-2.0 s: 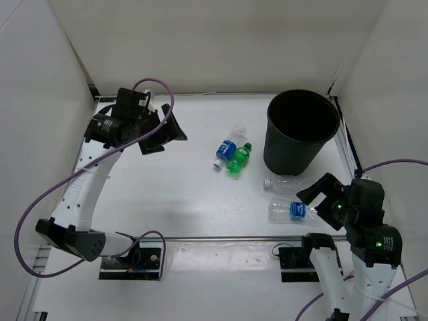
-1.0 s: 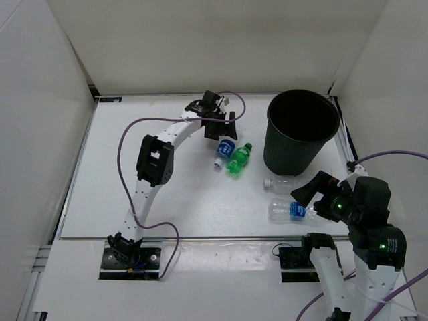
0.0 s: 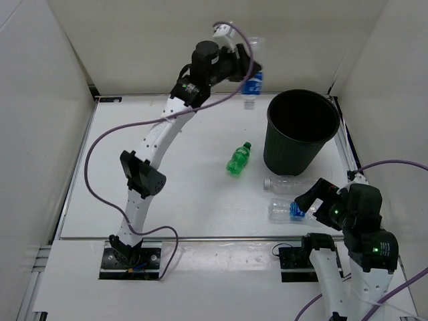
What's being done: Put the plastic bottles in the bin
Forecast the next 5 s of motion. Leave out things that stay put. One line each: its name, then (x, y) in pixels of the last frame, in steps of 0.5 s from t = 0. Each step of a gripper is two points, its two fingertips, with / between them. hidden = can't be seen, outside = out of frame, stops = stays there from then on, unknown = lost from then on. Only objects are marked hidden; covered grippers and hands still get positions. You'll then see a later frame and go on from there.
small blue-label bottle: (253, 72) (304, 110) (307, 131) (308, 137) (306, 136) (303, 133) (307, 137) (307, 140) (307, 140) (305, 142) (299, 144)
green bottle: (239, 159) (239, 159) (239, 159) (239, 159) (239, 159) (239, 159) (238, 159) (258, 105) (320, 81) (299, 138) hidden
robot's left gripper: (251, 68)/(262, 68) (304, 101)/(317, 106) (298, 101)/(318, 109) (225, 86)/(247, 92) (217, 136)/(231, 137) (233, 148)/(246, 148) (236, 160)/(245, 157) (240, 76)/(248, 73) (313, 74)/(326, 83) (272, 77)/(296, 86) (257, 156)/(272, 171)
robot's right gripper: (297, 199)/(319, 211) (296, 200)/(318, 212) (299, 198)/(322, 209) (299, 198)/(322, 210) (299, 200)/(321, 212) (302, 199)/(325, 212) (303, 200)/(326, 213) (304, 201)/(327, 215) (305, 201)/(327, 215) (308, 201)/(331, 215) (317, 192)/(341, 209)

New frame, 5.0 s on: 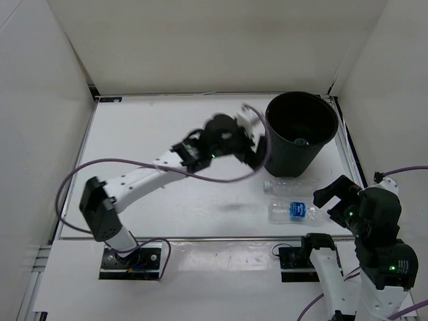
small blue-label bottle: (300, 144) (289, 141) (293, 143) (299, 144) (303, 144) hidden hidden hidden hidden hidden hidden
large blue-label bottle: (296, 211) (296, 211) (297, 211) (299, 212) (295, 212) (329, 153) (300, 63) (309, 80) (291, 131) stops
robot's left gripper: (256, 146)/(273, 160) (272, 190)/(281, 212) (286, 194)/(295, 215) (288, 204)/(296, 221) (280, 212)/(286, 225) (319, 157)/(326, 174) (281, 68)/(294, 75) (296, 86)/(311, 95) (285, 114)/(302, 134) (280, 180)/(284, 205) (292, 183)/(298, 205)
robot's right gripper: (317, 192)/(340, 209) (324, 189)/(348, 206) (322, 189)/(345, 204) (320, 185)/(345, 198) (320, 188)/(344, 203) (347, 175)/(368, 191) (360, 185)/(382, 205) (350, 189)/(370, 208) (347, 193)/(367, 211) (353, 201)/(372, 218) (341, 205)/(360, 217)

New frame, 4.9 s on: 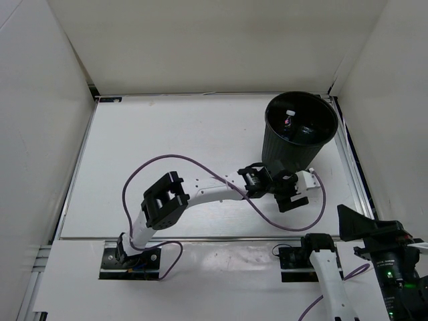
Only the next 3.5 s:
clear unlabelled bottle: (292, 188) (292, 188) (292, 187) (302, 176) (306, 123) (304, 94) (303, 127) (303, 128)
robot's left gripper: (291, 184)/(296, 206) (294, 177)/(301, 198) (287, 186)/(294, 203) (278, 211)/(281, 228) (304, 73)/(320, 92) (293, 106)/(311, 121) (234, 86)/(262, 99) (151, 147)/(178, 144)
robot's right gripper: (343, 205)/(361, 217) (326, 209)/(344, 215) (318, 206)/(336, 210) (312, 210)/(330, 218) (329, 209)/(346, 219) (359, 218)/(374, 224) (319, 180)/(338, 195) (288, 185)/(310, 201)

